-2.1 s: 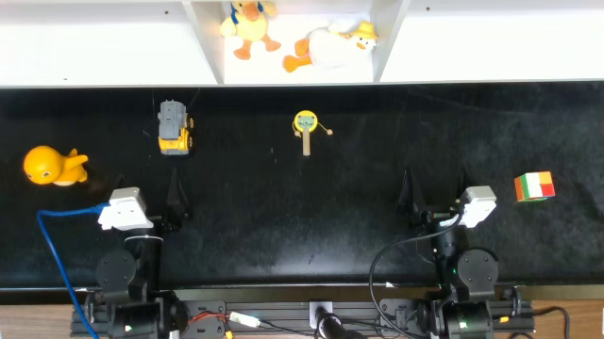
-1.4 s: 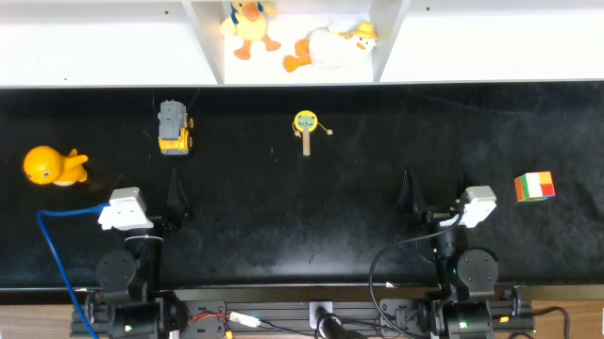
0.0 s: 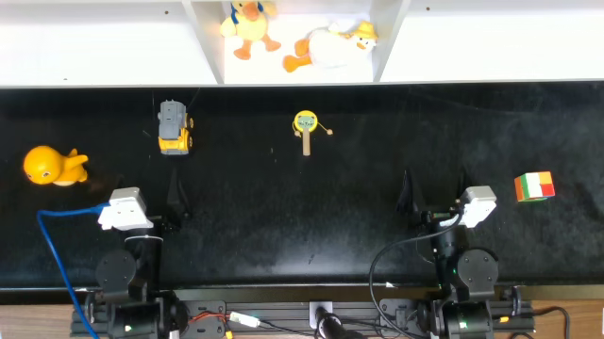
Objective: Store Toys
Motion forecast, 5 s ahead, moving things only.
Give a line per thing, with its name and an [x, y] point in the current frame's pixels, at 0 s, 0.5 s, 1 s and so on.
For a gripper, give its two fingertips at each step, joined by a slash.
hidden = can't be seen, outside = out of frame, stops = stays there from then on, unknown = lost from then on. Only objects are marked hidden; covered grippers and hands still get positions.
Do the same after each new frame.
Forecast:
orange dinosaur toy: [55, 167] [55, 167] [55, 167] [55, 167] [55, 167] [54, 166] [54, 165] [53, 164] [51, 139] [48, 98] [45, 57]
robot's left gripper: [124, 177]/[173, 172] [117, 184]/[165, 174] outside/[29, 183] outside outside/[35, 167] [16, 191]/[66, 169] [26, 177]/[68, 164] [36, 167]/[58, 161] [26, 148]/[39, 144] [43, 69]/[55, 69] [39, 56]/[47, 54]

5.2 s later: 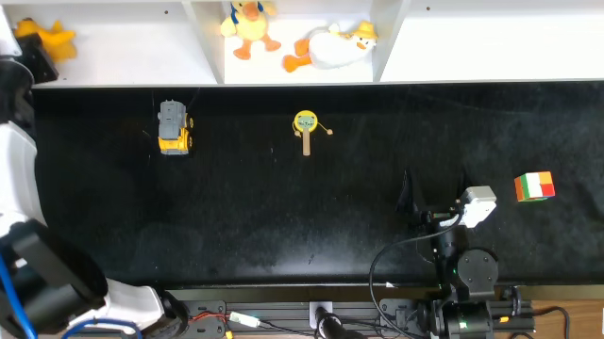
orange dinosaur toy: [43, 40] [54, 40] [57, 37] stops
robot's left gripper: [28, 42]/[35, 40] [42, 40]/[48, 38] [38, 37]/[52, 33] [27, 36]/[60, 27] [22, 39]/[68, 25] [16, 48]/[67, 36] [36, 108]/[89, 95] [131, 117]/[181, 120] [148, 130]/[193, 128] [162, 134]/[190, 133] [163, 133]/[188, 131]

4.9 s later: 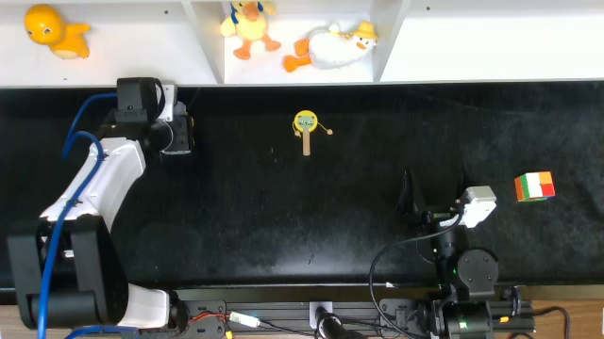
yellow and grey toy truck: [175, 128] [168, 121] [159, 97] [150, 74] [144, 55] [149, 55] stops
robot's left gripper: [163, 133]/[188, 131] [154, 126]/[180, 124] [135, 88]/[164, 85] [135, 62]/[162, 60] [132, 58]/[158, 56] [136, 59]/[163, 59] [128, 57]/[170, 57] [123, 66]/[170, 66] [113, 129]/[165, 128] [110, 147]/[164, 145] [110, 159]/[165, 158]

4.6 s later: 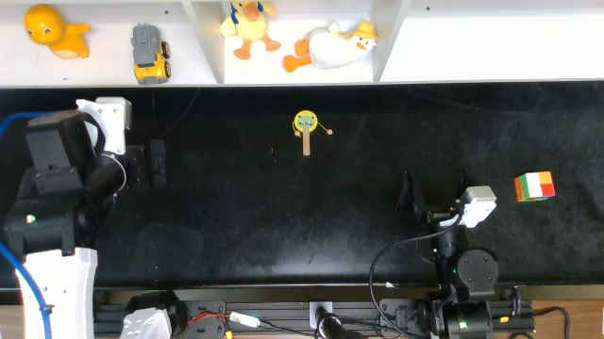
robot's left gripper: [111, 148]/[165, 146] [102, 162]/[159, 161] [111, 189]/[159, 176] [118, 181]/[166, 170] stops
robot's right gripper: [409, 170]/[455, 168] [409, 170]/[455, 168] [409, 170]/[455, 168] [409, 170]/[455, 168] [409, 170]/[455, 168] [409, 170]/[455, 168] [409, 170]/[455, 168] [408, 171]/[454, 168] [390, 178]/[429, 168] [377, 154]/[420, 142] [330, 136]/[375, 117]

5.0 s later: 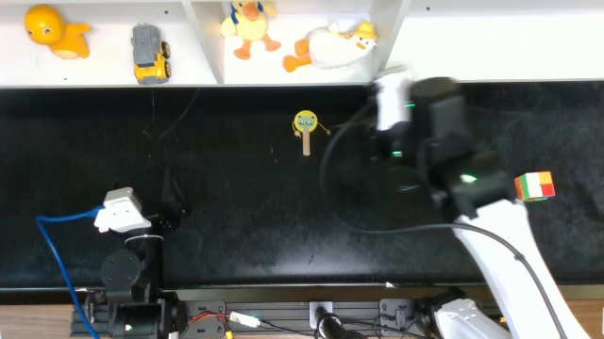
yellow rattle drum: [307, 130] [307, 130] hidden hidden hidden hidden hidden hidden [366, 155] [391, 117] [417, 79]
robot's right gripper: [330, 136]/[375, 117] [289, 163]/[331, 149] [290, 168]/[328, 162] [286, 153]/[321, 147] [294, 154]/[315, 150] [305, 154]/[307, 154] [310, 161]/[310, 161] [300, 175]/[300, 175] [387, 193]/[387, 193] [452, 146]/[452, 146] [447, 95]/[447, 95]

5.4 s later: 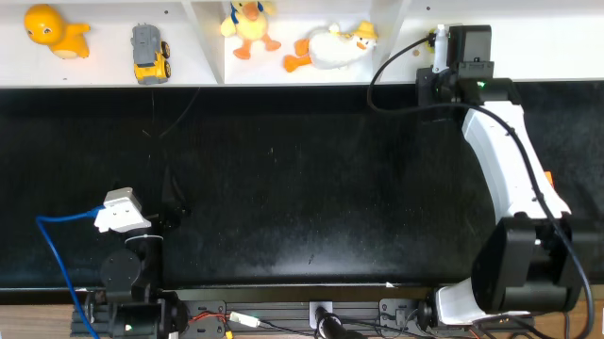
yellow rattle drum: [437, 49] [436, 36] [432, 31] [432, 40] stops
robot's right gripper: [434, 79]/[434, 79] [430, 67]/[430, 67] [426, 60]/[432, 60] [410, 65]/[447, 64] [431, 95]/[480, 108] [473, 161]/[509, 202] [569, 180]/[585, 233] [556, 179]/[573, 225] [553, 167]/[569, 211] [532, 159]/[549, 202] [523, 171]/[538, 208]

